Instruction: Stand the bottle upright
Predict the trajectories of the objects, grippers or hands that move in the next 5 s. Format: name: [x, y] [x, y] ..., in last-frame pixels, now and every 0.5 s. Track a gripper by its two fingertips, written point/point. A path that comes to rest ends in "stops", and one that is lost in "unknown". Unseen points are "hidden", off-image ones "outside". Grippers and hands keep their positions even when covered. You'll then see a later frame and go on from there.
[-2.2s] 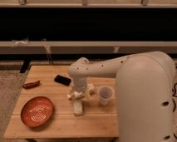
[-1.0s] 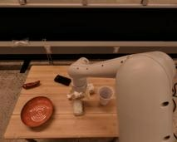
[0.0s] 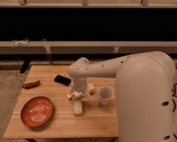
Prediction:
small white bottle: [82, 92] [82, 92] [82, 92] [82, 92] [82, 92] [82, 92] [82, 92] [81, 90] [80, 88] [80, 85] [80, 84]
white rectangular sponge: [78, 108] [78, 108] [78, 108] [78, 108] [78, 108] [78, 108] [78, 108] [77, 108] [74, 108] [73, 107] [73, 107]
robot's right gripper: [88, 99]/[70, 95] [83, 97]/[66, 94] [79, 97]/[63, 93] [80, 99]/[66, 91] [78, 101]/[66, 91] [74, 102]/[62, 92] [73, 103]/[62, 93] [72, 100]/[67, 96] [71, 96]/[70, 95] [71, 94]/[70, 93] [71, 93]/[70, 92]

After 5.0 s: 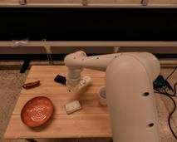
small white bottle: [80, 84] [79, 82] [79, 81] [81, 81] [83, 80] [85, 77] [85, 79] [84, 80] [85, 81] [85, 83] [87, 84]
robot's right gripper: [71, 93]/[70, 92] [71, 90]/[70, 89] [72, 87]/[71, 87] [74, 88]/[74, 87] [78, 84]/[77, 83] [80, 81]/[79, 80] [79, 84]/[78, 83] [78, 85]/[77, 84] [78, 85]/[77, 84] [80, 85]/[79, 84] [84, 87]/[83, 86]

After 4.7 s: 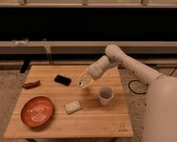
small white bottle: [86, 83] [89, 84] [92, 85] [97, 85] [102, 86] [107, 85] [111, 83] [112, 83] [111, 82] [109, 80] [105, 79]
translucent plastic cup: [105, 95] [105, 95] [105, 95] [108, 96] [110, 96] [113, 97] [116, 98] stops
robot's right gripper: [80, 86]/[80, 85] [85, 88]/[84, 87] [87, 88]/[86, 87] [91, 90]/[90, 89] [96, 89]/[95, 88] [101, 89]/[100, 88] [106, 87]/[105, 86] [106, 87]/[105, 86] [106, 87]/[105, 86] [104, 85]/[104, 84] [99, 81]/[98, 81]

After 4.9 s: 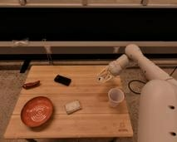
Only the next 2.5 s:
small white bottle: [106, 78] [101, 80] [97, 82] [93, 84] [90, 81] [86, 81]
robot's right gripper: [99, 82]/[99, 81] [94, 83]/[94, 82] [90, 84]/[89, 83] [87, 85]/[86, 84] [85, 80]/[84, 79] [84, 82]/[79, 73]

